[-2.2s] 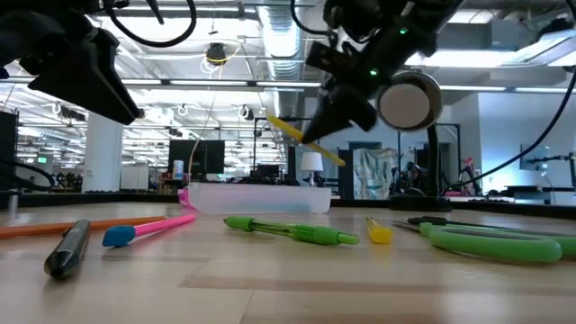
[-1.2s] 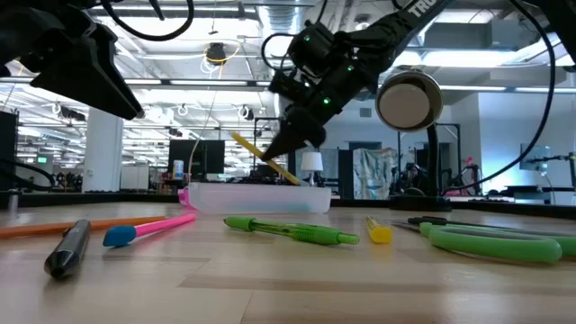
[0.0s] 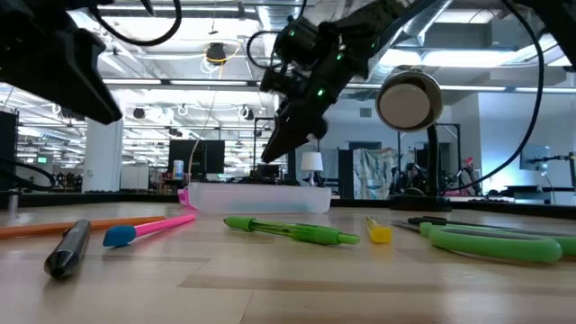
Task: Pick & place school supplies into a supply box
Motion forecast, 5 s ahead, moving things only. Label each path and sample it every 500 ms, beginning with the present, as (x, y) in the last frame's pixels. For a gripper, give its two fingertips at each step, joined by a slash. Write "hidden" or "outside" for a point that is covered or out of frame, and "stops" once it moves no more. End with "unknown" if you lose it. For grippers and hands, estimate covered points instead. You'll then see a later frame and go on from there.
robot's left gripper: (119, 118)/(111, 122) (42, 151)/(11, 150) outside outside outside outside outside outside outside outside (21, 162)/(11, 163)
robot's right gripper: (263, 158)/(262, 156) (281, 120)/(277, 120) (296, 107)/(288, 110) (340, 35)/(320, 47) outside outside outside outside stops

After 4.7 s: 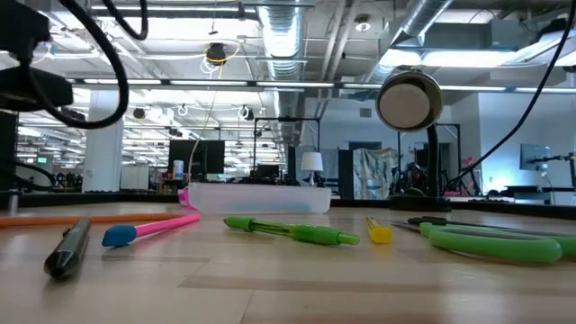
slim black pen: hidden (118, 141) (240, 145) (256, 157) hidden hidden hidden hidden hidden hidden hidden
robot's left gripper: outside (127, 143)/(124, 144) (241, 144)/(241, 146) (259, 154)/(260, 155) (253, 157)/(255, 158) (258, 157)/(259, 156) (193, 170)/(188, 170) (126, 144)/(117, 147) (83, 65)/(75, 66) (71, 82)/(64, 84) (72, 81)/(65, 83)
robot's right gripper: outside outside (448, 12)/(424, 16) (452, 24)/(429, 28) (450, 24)/(428, 28) (439, 40)/(421, 42) (367, 74)/(365, 78) (318, 75)/(318, 81) (282, 156)/(285, 157) (260, 134)/(268, 140) (258, 189)/(267, 190)

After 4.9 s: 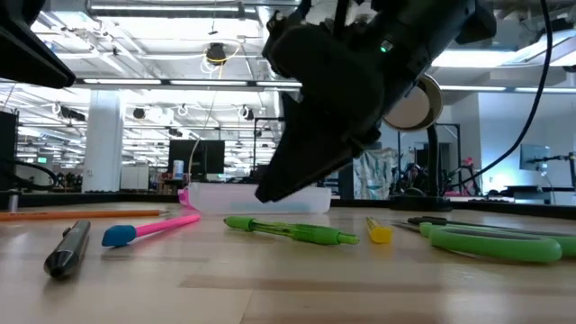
green pen: (292, 230) (290, 228) (292, 226) (291, 226) (290, 226) (285, 196) (273, 165) (271, 167) (266, 167) hidden hidden
robot's left gripper: (72, 81)/(65, 83) (72, 81)/(65, 83) (71, 83)/(64, 85) (71, 83)/(64, 85) (66, 90)/(58, 92) (59, 97)/(50, 99) stops
robot's right gripper: (261, 194)/(270, 194) (256, 222)/(266, 221) (277, 243)/(285, 239) (291, 254)/(292, 253) (280, 233)/(280, 232) (272, 191)/(272, 191) (269, 169)/(269, 168) (262, 167)/(262, 166) (261, 169)/(261, 168) (263, 171)/(265, 167) (251, 167)/(251, 162)

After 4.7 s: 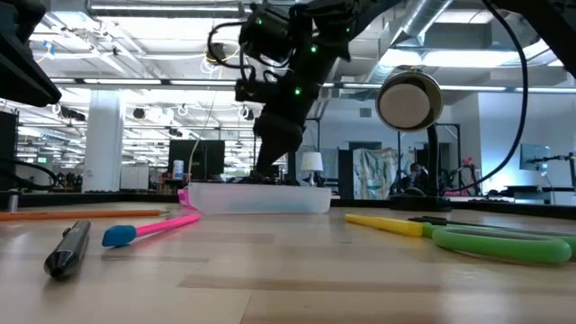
robot's left gripper: (57, 99)/(48, 101) (56, 99)/(47, 101) (67, 92)/(59, 94) (108, 140)/(105, 143) (98, 158)/(94, 162) (87, 159)/(83, 158) (93, 175)/(89, 175) (98, 174)/(89, 175) (93, 198)/(84, 203) (87, 210)/(79, 215) (78, 216)/(68, 219)
robot's right gripper: (258, 169)/(259, 165) (254, 151)/(254, 147) (303, 80)/(301, 81) outside (379, 4)/(366, 12) (375, 13)/(362, 20) (375, 11)/(362, 17) (376, 14)/(363, 21) stops

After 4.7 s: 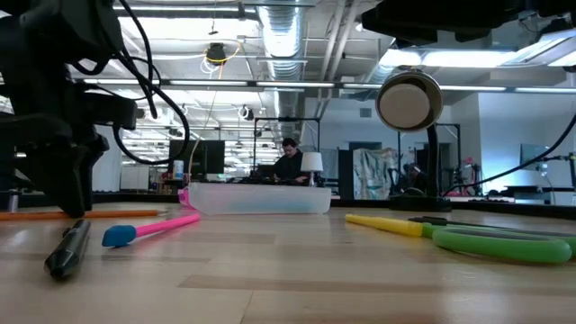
orange wooden pencil: (76, 214) (77, 215) (78, 216) (78, 216) (78, 216) (87, 215) (101, 212) (115, 210) (127, 208) (132, 207) (132, 207)
robot's left gripper: (84, 213)/(75, 217) (74, 217)/(61, 220) (72, 218)/(65, 219) (71, 218)/(68, 219) (68, 219)/(61, 220) (72, 218)/(70, 219) (82, 211)/(82, 211) (108, 186)/(108, 186) (132, 173)/(127, 180) (141, 199)/(137, 200) (141, 214)/(135, 217)
robot's right gripper: (377, 15)/(364, 22) (378, 16)/(365, 23) (379, 21)/(366, 28) (379, 21)/(366, 28) (379, 21)/(366, 28) (379, 21)/(366, 28) (380, 24)/(366, 30) (381, 29)/(368, 35) (380, 29)/(367, 35) (383, 34)/(369, 41) (383, 34)/(369, 41)

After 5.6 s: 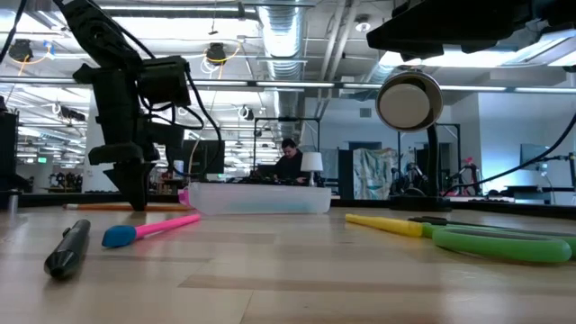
orange wooden pencil: (131, 208) (122, 210) (104, 212) (87, 215) (81, 215) (79, 215) (79, 215) (133, 191) (188, 166) (242, 141) (259, 170)
robot's left gripper: (129, 218)/(126, 219) (118, 221)/(114, 222) (96, 224)/(91, 224) (78, 222)/(77, 222) (84, 223)/(75, 223) (72, 224)/(69, 225) (74, 224)/(72, 224) (81, 207)/(78, 206) (210, 131)/(210, 130) (256, 134)/(257, 133) (262, 169)/(263, 168)
robot's right gripper: (383, 34)/(369, 41) (383, 34)/(370, 41) (383, 36)/(370, 42) (383, 36)/(370, 42) (383, 36)/(370, 42) (383, 36)/(370, 42) (383, 36)/(370, 42) (384, 37)/(370, 43) (385, 41)/(371, 47) (387, 46)/(373, 52) (390, 58)/(376, 63)

